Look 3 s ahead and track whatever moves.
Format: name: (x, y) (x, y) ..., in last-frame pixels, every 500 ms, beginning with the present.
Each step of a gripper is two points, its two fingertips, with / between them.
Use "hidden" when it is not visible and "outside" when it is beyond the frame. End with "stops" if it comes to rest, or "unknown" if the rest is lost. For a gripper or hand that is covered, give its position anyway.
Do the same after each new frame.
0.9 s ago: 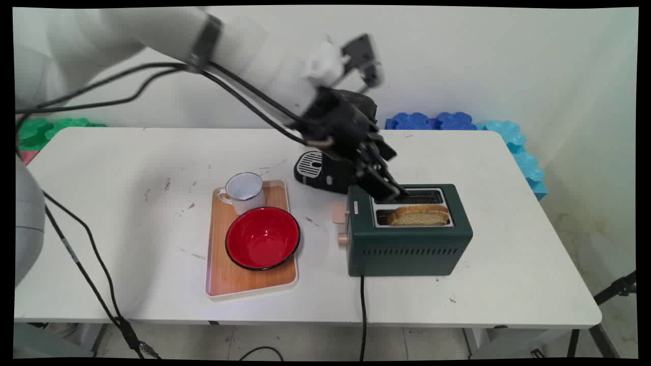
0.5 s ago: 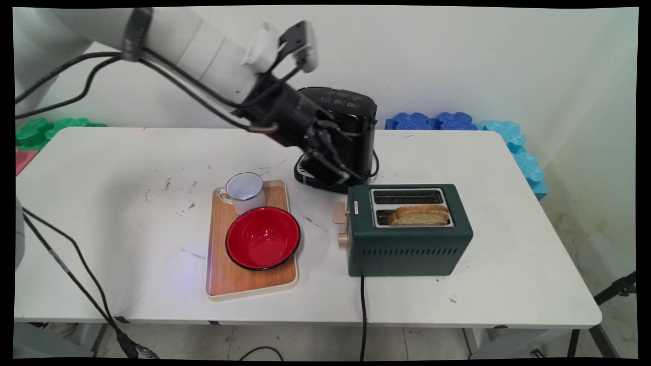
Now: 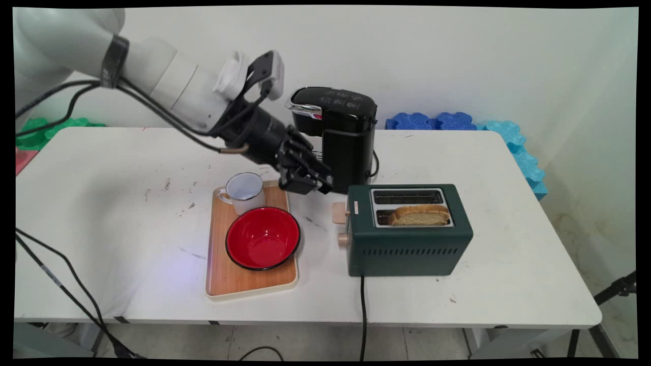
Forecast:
black robot gripper: (325, 192)/(330, 187) (325, 201)/(330, 196) (331, 213)/(335, 208) (337, 225)/(341, 220) (337, 229)/(341, 224) (336, 232)/(340, 227) (334, 235)/(338, 230)

